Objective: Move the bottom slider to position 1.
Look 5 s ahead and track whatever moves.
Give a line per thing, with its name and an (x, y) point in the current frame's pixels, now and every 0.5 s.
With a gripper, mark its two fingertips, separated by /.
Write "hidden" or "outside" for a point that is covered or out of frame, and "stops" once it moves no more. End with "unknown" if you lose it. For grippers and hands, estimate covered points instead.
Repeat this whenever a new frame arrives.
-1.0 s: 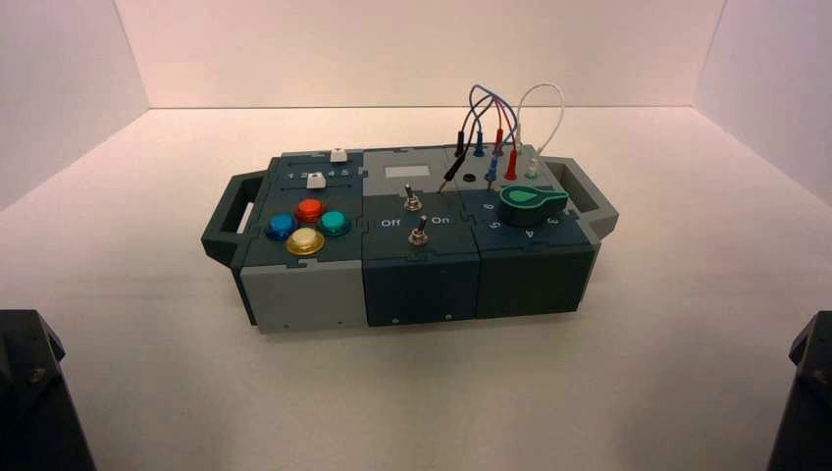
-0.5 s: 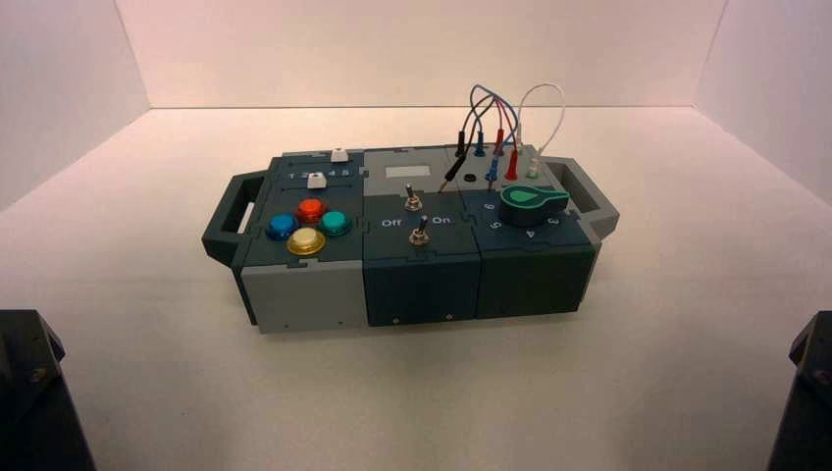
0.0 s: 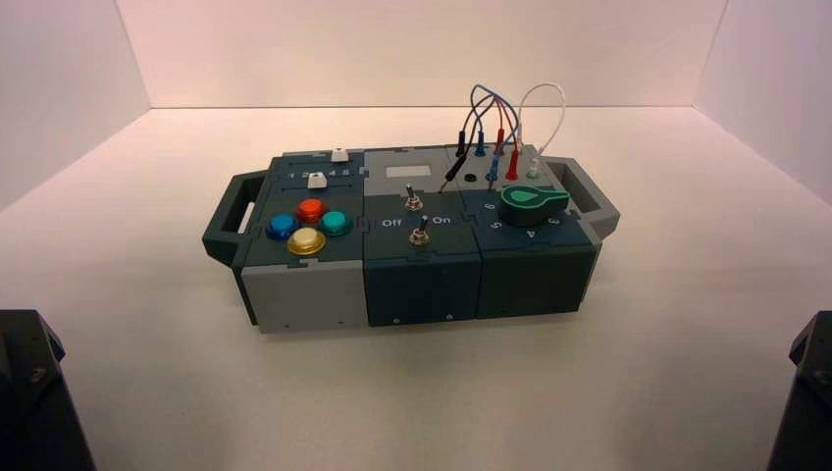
robot's left gripper: outside outside outside (221, 7)/(221, 7) (242, 40)/(243, 40) (268, 56)/(270, 55) (315, 126)/(316, 125) (340, 162)/(342, 162) (350, 172)/(351, 172) (340, 171)/(341, 171) (333, 178)/(334, 178)
robot's right gripper: outside outside outside outside (556, 36)/(557, 36) (531, 71)/(531, 71) (503, 88)/(503, 88) (502, 85)/(502, 85) (502, 86)/(502, 86) (502, 92)/(502, 91) (501, 94)/(502, 94)

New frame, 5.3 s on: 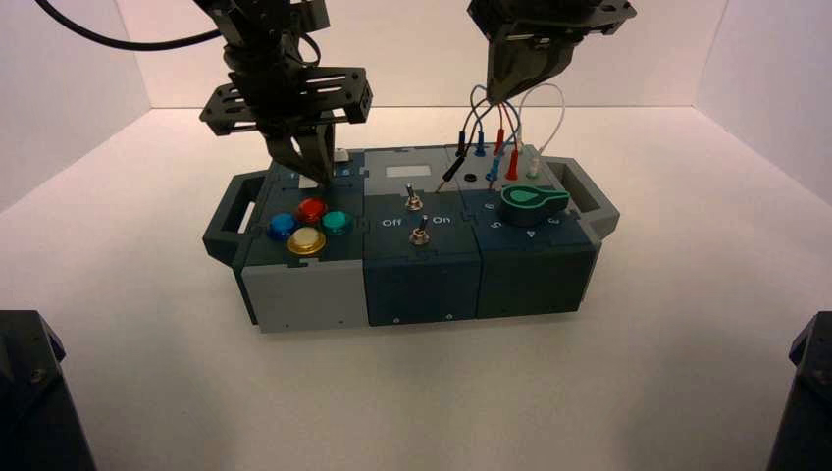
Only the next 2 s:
white slider knob: (308, 181) (302, 181) (296, 182) stops
robot's left gripper: (331, 179)/(332, 179) (326, 177)/(327, 177) (321, 177)/(322, 177) (310, 176)/(311, 175) (301, 171)/(302, 171)

